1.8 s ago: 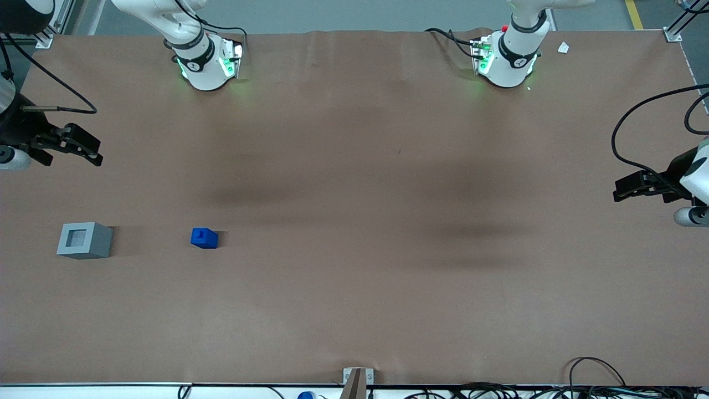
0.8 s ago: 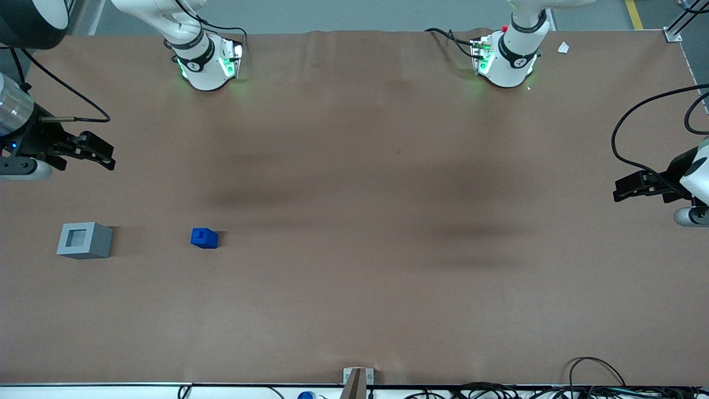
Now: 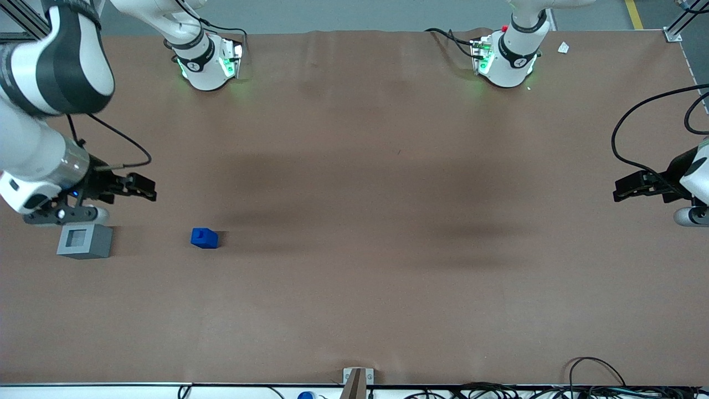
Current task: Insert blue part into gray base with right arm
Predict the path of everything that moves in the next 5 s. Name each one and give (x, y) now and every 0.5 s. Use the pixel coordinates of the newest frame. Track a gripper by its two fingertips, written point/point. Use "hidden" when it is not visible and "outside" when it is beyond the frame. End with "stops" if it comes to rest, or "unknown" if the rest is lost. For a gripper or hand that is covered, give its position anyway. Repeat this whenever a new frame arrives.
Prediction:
blue part: (204, 237) (204, 237) (204, 237) (204, 237) (204, 237) (199, 240) (194, 244) (173, 246) (129, 245) (102, 239) (84, 234)
gripper: (117, 201)/(155, 198) (146, 228)/(179, 228) (169, 236)/(199, 238) (186, 235)/(214, 236) (190, 235)/(214, 237) (194, 236)/(214, 237) (196, 238)/(211, 239) (165, 244)/(181, 246) (117, 243)/(133, 244) (91, 237)/(109, 238) (74, 233)/(92, 232)

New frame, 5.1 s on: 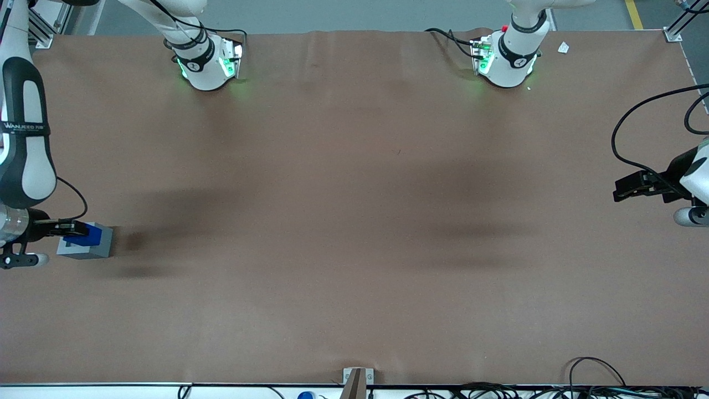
blue part: (82, 234) (71, 232) stops
gripper: (73, 233)/(90, 232) (59, 229)/(77, 228) (58, 229)/(75, 228) (56, 231)/(73, 231) (56, 231)/(73, 231) (57, 232)/(74, 232) (57, 233)/(73, 232) (57, 233)/(74, 233) (56, 233)/(76, 233) (49, 236)/(78, 236) (38, 239)/(75, 236)

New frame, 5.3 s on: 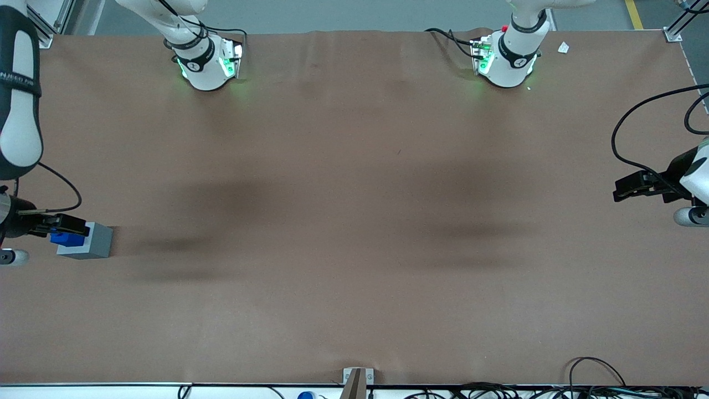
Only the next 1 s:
gripper: (51, 233)/(89, 233) (49, 212)/(90, 213) (38, 185)/(82, 185)

